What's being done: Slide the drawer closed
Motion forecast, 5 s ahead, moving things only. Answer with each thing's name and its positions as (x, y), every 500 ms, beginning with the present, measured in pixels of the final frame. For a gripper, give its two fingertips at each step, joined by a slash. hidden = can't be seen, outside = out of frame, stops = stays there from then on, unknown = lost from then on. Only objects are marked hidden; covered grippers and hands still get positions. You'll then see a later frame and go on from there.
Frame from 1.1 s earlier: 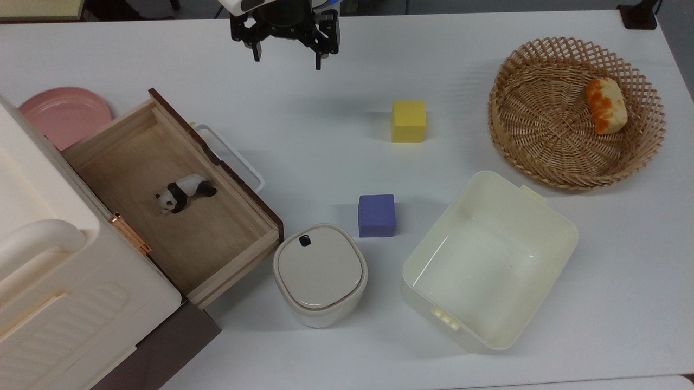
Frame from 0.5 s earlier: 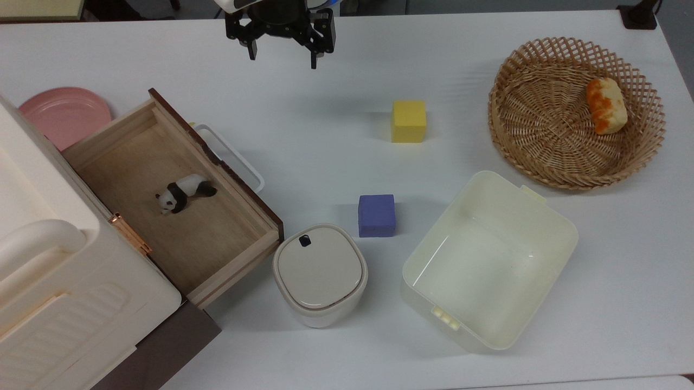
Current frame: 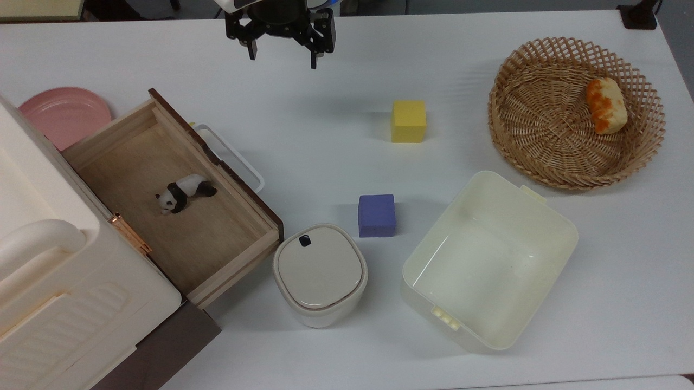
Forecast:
wooden drawer with white handle: (168, 198) (168, 198) (168, 198) (168, 198) (168, 198) (168, 198) (168, 198) (165, 198) (136, 215) stops
toy panda: (185, 194) (185, 194) (185, 194) (185, 194) (185, 194) (185, 194) (185, 194) (183, 194) (158, 210) stops
gripper: (257, 56)/(313, 64) (257, 56)/(313, 64) (252, 48)/(302, 70) (250, 45)/(293, 73) (256, 60)/(290, 82) (265, 91)/(276, 98) (256, 121)/(265, 128) (215, 143)/(223, 151) (181, 158)/(188, 166) (188, 154)/(196, 162) (204, 153)/(212, 160)

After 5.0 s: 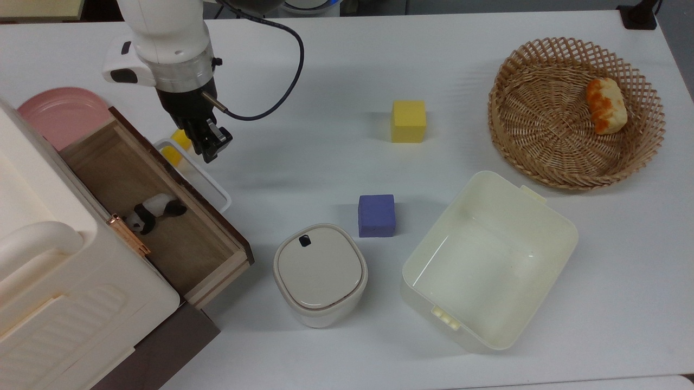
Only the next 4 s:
wooden drawer with white handle: (132, 218) (132, 218) (122, 226) (99, 243) (79, 258) (74, 263) stops
gripper: (204, 153)/(212, 160) (205, 158)/(213, 166) (194, 168)/(202, 176) (171, 182)/(178, 190) (146, 204)/(153, 212) (145, 203)/(152, 211) (180, 183)/(193, 192) (227, 141)/(255, 149) (258, 86)/(309, 93)

